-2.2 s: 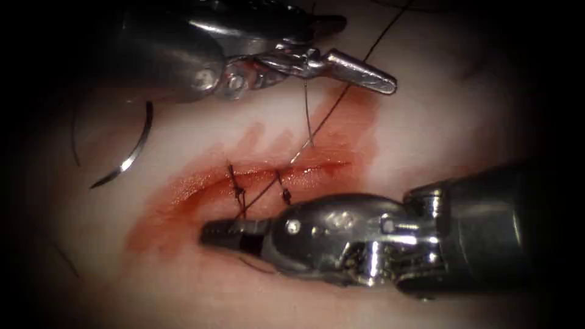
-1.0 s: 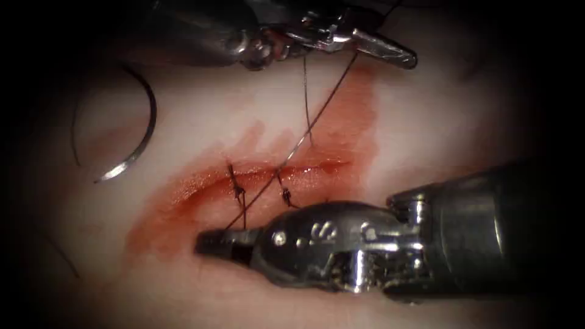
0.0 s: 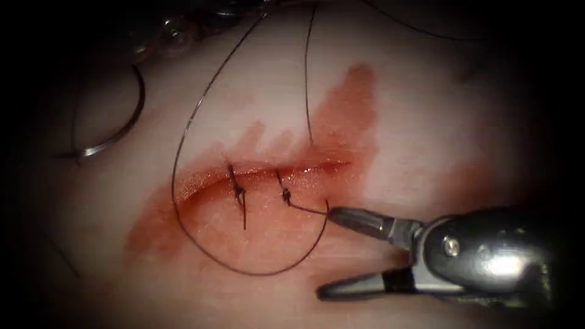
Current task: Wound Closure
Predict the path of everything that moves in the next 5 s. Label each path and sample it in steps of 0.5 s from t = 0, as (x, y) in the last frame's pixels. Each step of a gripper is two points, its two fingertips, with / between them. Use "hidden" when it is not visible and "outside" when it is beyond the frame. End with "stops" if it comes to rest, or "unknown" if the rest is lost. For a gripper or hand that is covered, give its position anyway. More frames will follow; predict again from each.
curved suture needle: (120, 125) (120, 125) (117, 124) (118, 123) (117, 124) (119, 126) (121, 128) (122, 129) (124, 130) (129, 136) (137, 139)
black suture thread: (256, 151) (251, 154) (253, 154) (261, 148) (291, 133) (342, 101) (356, 101) (356, 103) (355, 105) (355, 116) (356, 108)
left gripper: (311, 0)/(309, 0) (321, 9)/(319, 2) (353, 17)/(350, 8) (350, 11)/(348, 4) (332, 38)/(329, 29) (322, 70)/(319, 61) (310, 94)/(307, 84) (294, 108)/(292, 97) (279, 122)/(277, 111) (279, 162)/(276, 150) (324, 153)/(322, 139)
right gripper: (329, 215)/(318, 292) (363, 204)/(354, 286) (198, 157)/(197, 167) (120, 166)/(118, 174) (108, 171)/(106, 182) (145, 139)/(141, 151) (210, 109)/(205, 126) (250, 91)/(237, 123) (290, 74)/(270, 121) (308, 66)/(282, 116) (277, 81)/(260, 135)

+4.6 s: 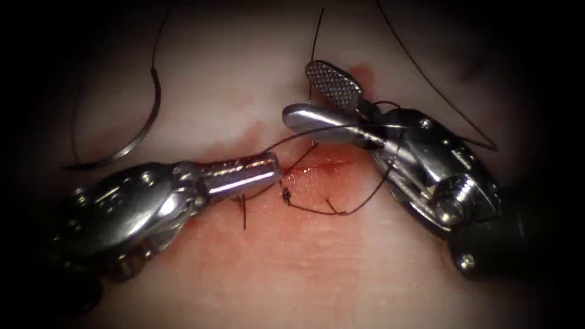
curved suture needle: (131, 137) (138, 140) (144, 143) (150, 146) stops
black suture thread: (355, 119) (356, 105) (354, 103) (352, 101) (361, 110) (356, 114) (356, 114) (358, 116) (363, 125) stops
left gripper: (280, 171)/(276, 159) (335, 148)/(334, 134) (347, 112)/(345, 99) (359, 75)/(356, 64) (339, 86)/(337, 75) (289, 109)/(287, 98) (291, 124)/(288, 114) (290, 142)/(288, 131) (314, 164)/(312, 154) (318, 167)/(316, 156) (318, 167)/(316, 156)
right gripper: (311, 65)/(283, 114) (269, 85)/(254, 140) (240, 117)/(222, 177) (212, 150)/(190, 215) (208, 164)/(196, 232) (267, 124)/(253, 179) (293, 94)/(273, 142) (320, 85)/(301, 128) (318, 85)/(298, 123) (325, 88)/(292, 121) (300, 97)/(282, 114)

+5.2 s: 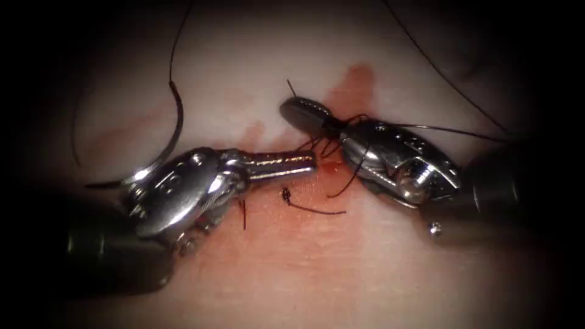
curved suture needle: (154, 151) (151, 148) (151, 147) (151, 147) (151, 148) (152, 149) (152, 149) (157, 152) (162, 155) stops
black suture thread: (368, 123) (339, 97) (318, 102) (315, 120) (320, 136) (324, 146) (314, 146) (309, 145) (305, 143) (302, 140) (305, 131)
left gripper: (316, 166)/(314, 155) (288, 33)/(285, 26) outside outside outside outside outside outside outside (303, 7)/(297, 5) (299, 41)/(291, 29)
right gripper: (285, 102)/(281, 111) (306, 131)/(301, 140) (340, 182)/(336, 192) (330, 235)/(325, 245) outside outside outside outside outside (233, 147)/(230, 157) (220, 103)/(217, 113)

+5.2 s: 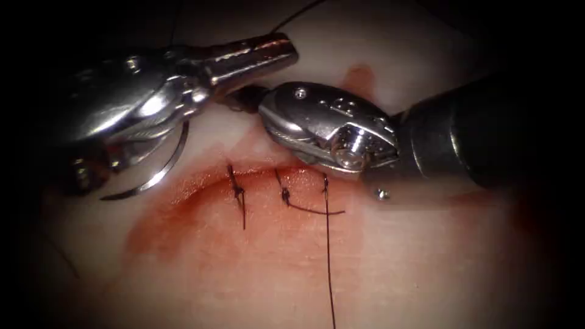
curved suture needle: (165, 157) (169, 157) (172, 157) (172, 157) (175, 158) (176, 159) (178, 159) stops
black suture thread: (306, 128) (318, 117) (329, 105) (329, 105) (334, 119) (334, 125) (336, 132) (343, 142) (344, 146) (345, 150) (343, 163)
left gripper: (297, 55)/(289, 38) (280, 80)/(272, 65) (263, 105)/(255, 92) (264, 91)/(257, 80) (292, 105)/(285, 93) (304, 109)/(297, 97) (317, 119)/(311, 107) (334, 137)/(328, 125) (322, 138)/(317, 126) (310, 140)/(305, 128) (281, 173)/(276, 161)
right gripper: (215, 86)/(212, 95) (241, 64)/(237, 74) (267, 41)/(261, 52) (280, 70)/(276, 82) (279, 126)/(279, 137) (265, 166)/(272, 181) (265, 203)/(289, 229) (284, 235)/(343, 283) (299, 271)/(335, 300) (313, 308)/(327, 317) (344, 261)/(354, 267)

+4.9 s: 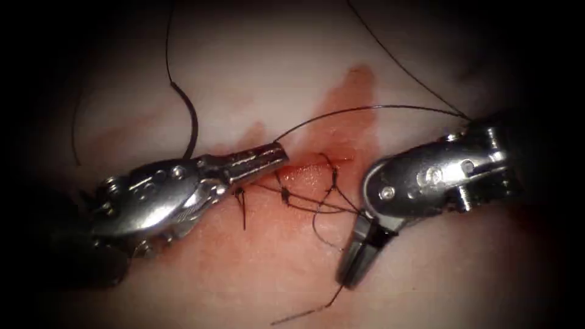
curved suture needle: (181, 160) (187, 160) (189, 161) (193, 165) (197, 171) (204, 179) (205, 180) (207, 182) (209, 186) stops
black suture thread: (343, 160) (343, 174) (359, 187) (358, 187) (351, 181) (338, 164) (339, 163) (340, 160) (327, 160) (320, 105) (320, 101)
left gripper: (286, 158)/(281, 145) (261, 235)/(256, 222) (267, 299)/(262, 285) (279, 318)/(273, 305) (286, 328)/(280, 316) outside outside outside (311, 324)/(303, 303) (383, 185)/(371, 158) (374, 139)/(367, 117)
right gripper: (339, 281)/(349, 287) (362, 181)/(371, 188) (348, 135)/(356, 142) (321, 95)/(326, 103) (304, 66)/(306, 76) (302, 57)/(303, 66) (305, 55)/(307, 64) (310, 49)/(312, 58) (370, 65)/(369, 118) (424, 97)/(414, 159) (352, 117)/(349, 130)

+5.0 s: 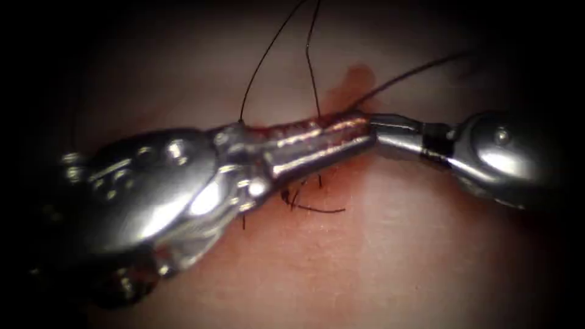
black suture thread: (320, 101) (324, 101) (335, 97) (346, 94) (356, 91) (354, 108) (341, 122) (335, 128) (338, 106) (339, 92) (340, 96)
left gripper: (374, 139)/(367, 117) (374, 128)/(367, 108) (351, 118)/(345, 100) (328, 107)/(323, 92) (304, 97)/(301, 84) (303, 137)/(299, 124) (294, 143)/(290, 130) (312, 149)/(308, 137) (306, 121)/(302, 107) (328, 90)/(324, 75) (333, 94)/(329, 80)
right gripper: (352, 117)/(349, 130) (261, 102)/(258, 113) (243, 125)/(241, 136) (226, 147)/(224, 159) (209, 170)/(207, 182) (243, 147)/(240, 158) (308, 116)/(307, 130) (299, 117)/(297, 129) (298, 138)/(295, 148) (236, 171)/(233, 181) (213, 179)/(210, 190)

